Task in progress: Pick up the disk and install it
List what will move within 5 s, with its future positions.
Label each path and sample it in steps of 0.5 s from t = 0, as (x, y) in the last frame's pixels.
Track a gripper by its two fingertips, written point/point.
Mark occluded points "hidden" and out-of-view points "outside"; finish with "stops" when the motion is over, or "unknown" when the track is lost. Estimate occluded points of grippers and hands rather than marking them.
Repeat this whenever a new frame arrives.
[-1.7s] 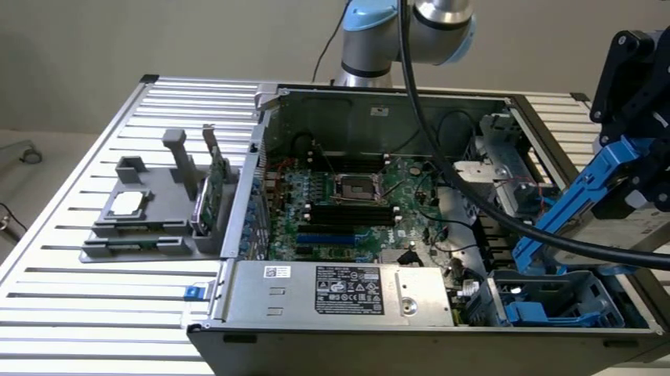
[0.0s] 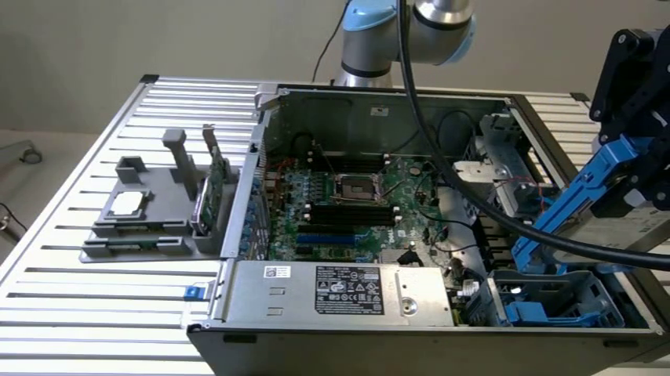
hard disk in blue caddy: (608, 211) (606, 215) (603, 218) (600, 223) (596, 230) (594, 237) (593, 239) (592, 241) (590, 242) (587, 239) (586, 237)
gripper: (588, 186)/(603, 211) (588, 186)/(603, 210) (585, 189)/(600, 214) (579, 197)/(593, 221) (575, 203)/(589, 228) (573, 211)/(587, 235) (572, 213)/(586, 237) (571, 216)/(585, 240) (569, 216)/(583, 240) (565, 213)/(579, 237) (566, 212)/(579, 235)

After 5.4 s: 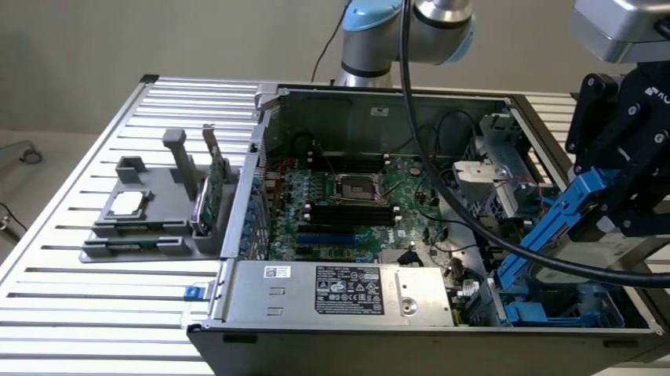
hard disk in blue caddy: (588, 236) (590, 236) (590, 237) (587, 239) (587, 240) (585, 242) (583, 244) (581, 246) (579, 248) stops
gripper: (567, 212)/(581, 235) (568, 212)/(581, 235) (569, 213)/(583, 236) (566, 215)/(580, 238) (565, 216)/(579, 239) (565, 218)/(578, 240) (563, 220)/(576, 242) (561, 222)/(574, 245) (558, 225)/(571, 247) stops

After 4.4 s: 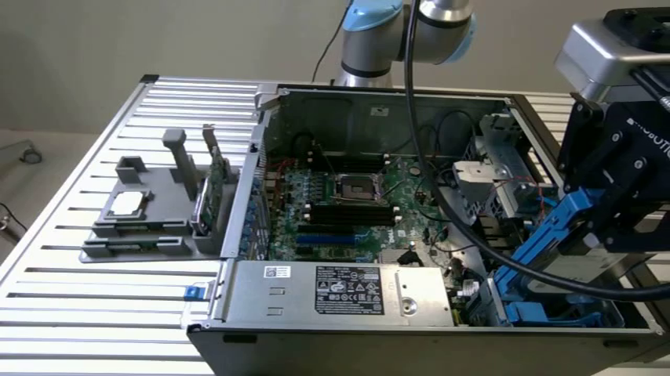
hard disk in blue caddy: (578, 250) (577, 251) (575, 252) (574, 253) (532, 300) stops
gripper: (557, 226)/(569, 249) (556, 228)/(568, 250) (555, 229)/(566, 252) (554, 229)/(566, 253) (550, 220)/(572, 262) (550, 220)/(572, 262) (550, 220)/(571, 261) (554, 230)/(565, 252) (571, 239)/(572, 242) (589, 239)/(590, 239) (589, 239)/(589, 239)

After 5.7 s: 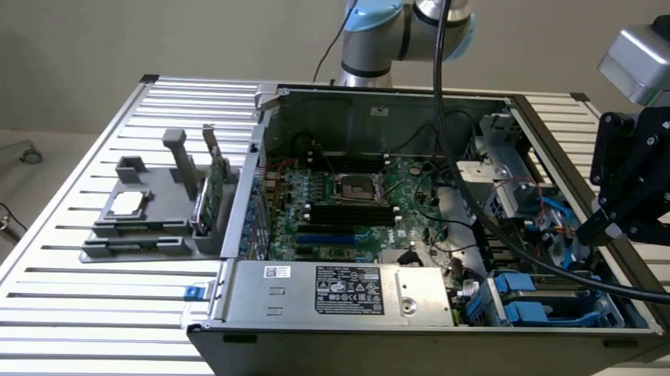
gripper: (589, 239)/(589, 239) (589, 239)/(589, 239) (589, 239)/(589, 239) (589, 239)/(589, 239) (589, 239)/(589, 239) (588, 238)/(589, 239) (583, 231)/(593, 247) (579, 223)/(597, 255) (580, 225)/(594, 256) (580, 227)/(590, 257) (580, 229)/(587, 258)

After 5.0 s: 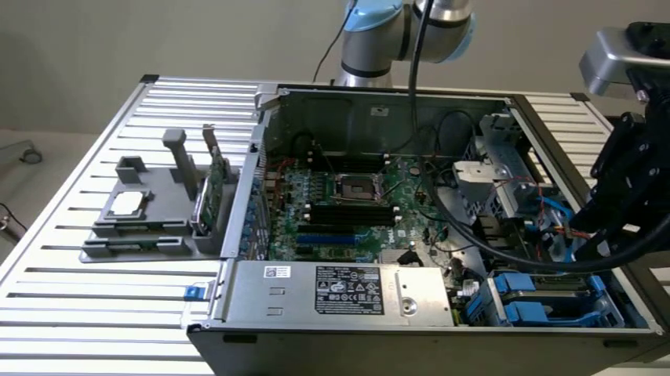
gripper: (580, 229)/(587, 258) (581, 231)/(583, 260) (580, 234)/(580, 261) (580, 237)/(576, 263) (579, 241)/(571, 265) (579, 244)/(568, 266) (579, 246)/(565, 267) (578, 246)/(561, 264) (576, 241)/(557, 258) (575, 237)/(554, 252) (574, 234)/(552, 248)

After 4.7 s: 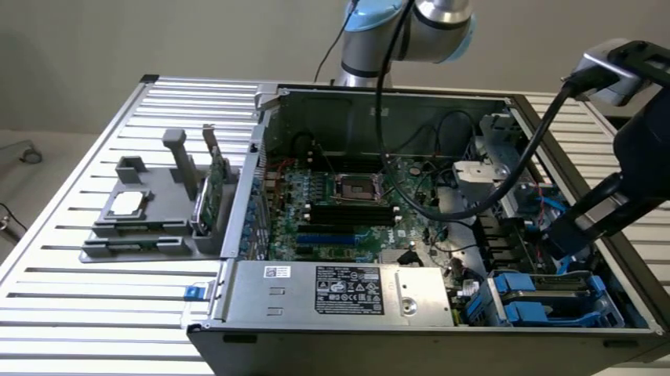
gripper: (574, 235)/(553, 250) (574, 234)/(551, 247) (575, 233)/(550, 244) (575, 232)/(548, 241) (576, 231)/(548, 239) (579, 234)/(549, 239) (582, 237)/(551, 240) (585, 238)/(553, 241) (587, 242)/(555, 244) (592, 250)/(559, 252) (593, 255)/(560, 256)

